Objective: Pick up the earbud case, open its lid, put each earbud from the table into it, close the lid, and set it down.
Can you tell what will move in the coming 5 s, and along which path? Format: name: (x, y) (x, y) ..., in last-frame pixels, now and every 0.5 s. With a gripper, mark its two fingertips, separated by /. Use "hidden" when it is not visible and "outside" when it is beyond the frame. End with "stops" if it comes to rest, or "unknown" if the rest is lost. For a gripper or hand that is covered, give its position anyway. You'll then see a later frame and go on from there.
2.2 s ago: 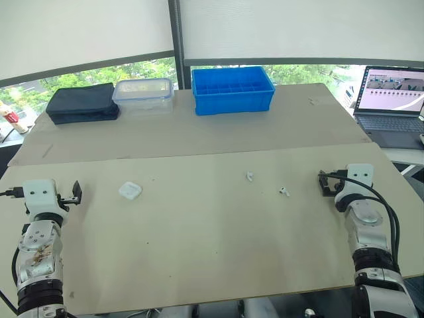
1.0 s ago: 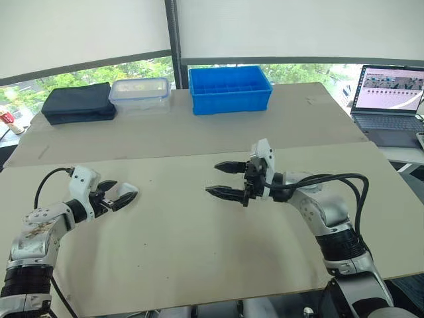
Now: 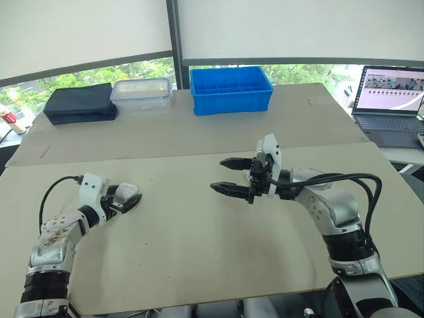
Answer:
white earbud case: (127, 191) (131, 161) (165, 143) (188, 146) (192, 150) (204, 144) (222, 164) (207, 176) (200, 174) (194, 161) (197, 162)
left gripper: (120, 185)/(142, 193) (125, 154)/(143, 167) (162, 131)/(173, 154) (187, 132)/(193, 160) (193, 136)/(197, 164) (190, 131)/(199, 164) (193, 152)/(199, 174) (197, 161)/(200, 182) (199, 168)/(201, 179) (191, 158)/(197, 168) (193, 161)/(200, 169)
right gripper: (210, 185)/(219, 163) (213, 177)/(223, 157) (198, 165)/(210, 150) (186, 160)/(198, 148) (184, 160)/(195, 150) (195, 154)/(207, 146) (217, 172)/(225, 160) (203, 182)/(206, 169) (200, 180)/(203, 167) (208, 179)/(212, 148) (203, 172)/(212, 143)

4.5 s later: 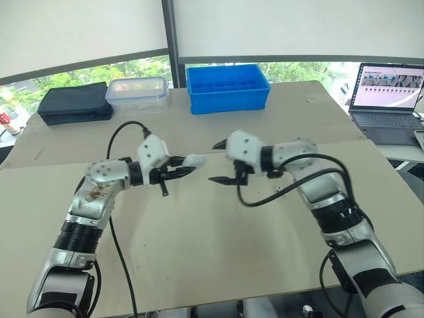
white earbud case: (194, 161) (197, 162) (198, 164) (197, 168) (200, 169) (193, 162) (183, 153) (174, 146) (172, 149) (169, 151) (167, 153)
left gripper: (191, 158)/(197, 168) (193, 161)/(200, 169) (195, 164)/(202, 172) (193, 169)/(200, 176) (196, 171)/(203, 178) (189, 165)/(198, 171) (179, 157)/(189, 161) (171, 151)/(182, 154) (169, 154)/(180, 156) (166, 156)/(178, 158) (165, 157)/(177, 159)
right gripper: (208, 179)/(212, 148) (203, 172)/(212, 143) (198, 162)/(212, 136) (205, 155)/(221, 137) (203, 168)/(217, 148) (212, 173)/(227, 156) (225, 175)/(240, 163) (242, 179)/(257, 172) (281, 195)/(290, 188) (319, 210)/(324, 203) (344, 222)/(345, 212)

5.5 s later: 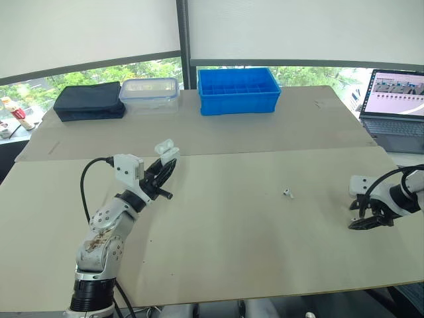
white earbud case: (167, 152) (167, 152) (168, 152) (178, 143) (187, 134) (196, 127) (198, 127) stops
white earbud: (354, 219) (354, 219) (343, 218) (290, 184) (238, 151) (197, 124) (197, 125) (198, 126) hidden hidden (200, 132)
left gripper: (164, 156)/(176, 158) (164, 157)/(176, 159) (165, 156)/(177, 158) (175, 147)/(186, 150) (185, 138)/(196, 142) (193, 131)/(204, 136) (195, 131)/(206, 137) stops
right gripper: (348, 227)/(349, 209) (350, 227)/(351, 212) (339, 222)/(342, 214) (287, 185)/(291, 180) (236, 149)/(239, 146) (194, 120)/(198, 119) (194, 120)/(199, 120) (195, 122)/(199, 121) (191, 123)/(196, 122) (197, 118)/(201, 116) (212, 116)/(219, 113)

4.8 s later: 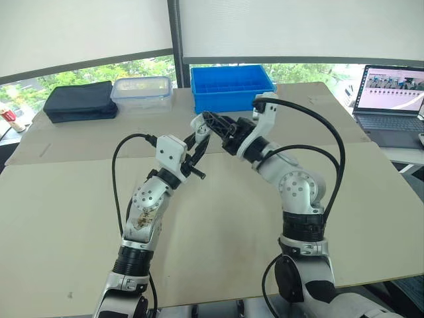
white earbud case: (201, 127) (198, 133) (189, 146) (189, 147) (191, 144) (193, 144) (196, 145) (197, 147) (198, 149) (199, 150) (201, 151)
white earbud: (201, 129) (198, 135) (189, 148) (189, 150) (190, 146) (192, 146) (195, 148) (196, 150) (197, 152) stops
white earbud: hidden (285, 191) (282, 191) (284, 191) (285, 191) hidden hidden (355, 220) (356, 223) (355, 225) (330, 208)
left gripper: (198, 131)/(210, 135) (194, 137)/(205, 141) (184, 150)/(196, 154) (185, 151)/(197, 156) (186, 148)/(197, 152) (188, 148)/(199, 152) (191, 149)/(203, 154) (192, 151)/(204, 155) (194, 153)/(205, 157) (195, 153)/(206, 157) (196, 155)/(207, 159)
right gripper: (202, 114)/(206, 111) (226, 119)/(238, 115) (276, 184)/(284, 174) (278, 194)/(285, 184) (277, 193)/(285, 184) (284, 196)/(288, 190) (337, 219)/(339, 210) (350, 227)/(351, 216) (352, 229)/(355, 219) (353, 229)/(356, 222) (327, 212)/(331, 206)

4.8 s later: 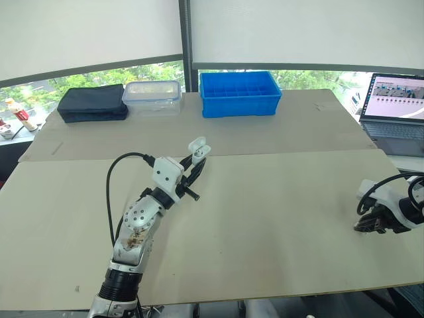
white earbud case: (199, 150) (203, 154) (208, 153) (212, 151) (213, 151) (215, 151) (220, 160) (225, 172) (222, 170) (225, 170) (227, 176)
white earbud: (199, 152) (202, 156) (206, 154) (209, 152) (211, 152) (212, 152) (217, 161) (223, 172) (220, 170) (223, 170) hidden
white earbud: (356, 225) (290, 183) (236, 138) (221, 139) (220, 146) (219, 150) (225, 159) (231, 172) (228, 170) (231, 170) hidden
left gripper: (195, 154)/(206, 158) (198, 158)/(209, 162) (203, 156)/(214, 161) (207, 154)/(218, 159) (208, 154)/(220, 160) (209, 155)/(221, 160) (215, 163)/(226, 170) (219, 173)/(229, 183) (216, 171)/(226, 180) (219, 171)/(229, 181) (221, 174)/(230, 183)
right gripper: (354, 229)/(357, 223) (286, 188)/(291, 181) (229, 143)/(235, 136) (216, 141)/(222, 134) (215, 147)/(223, 138) (220, 153)/(228, 143) (226, 153)/(233, 146) (223, 152)/(229, 149) (217, 161)/(223, 157) (226, 154)/(232, 150) (222, 159)/(228, 156)

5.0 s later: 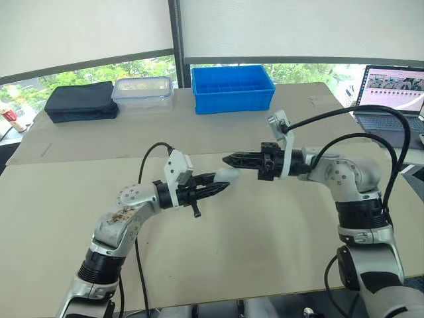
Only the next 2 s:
white earbud case: (227, 176) (222, 170) (221, 179) (211, 190) (207, 192)
left gripper: (221, 174)/(230, 183) (215, 169)/(226, 176) (219, 180)/(227, 181) (218, 187)/(226, 189) (119, 182)/(148, 186)
right gripper: (222, 159)/(228, 156) (229, 158)/(233, 153) (246, 198)/(252, 172) (244, 187)/(253, 163) (246, 177)/(257, 156)

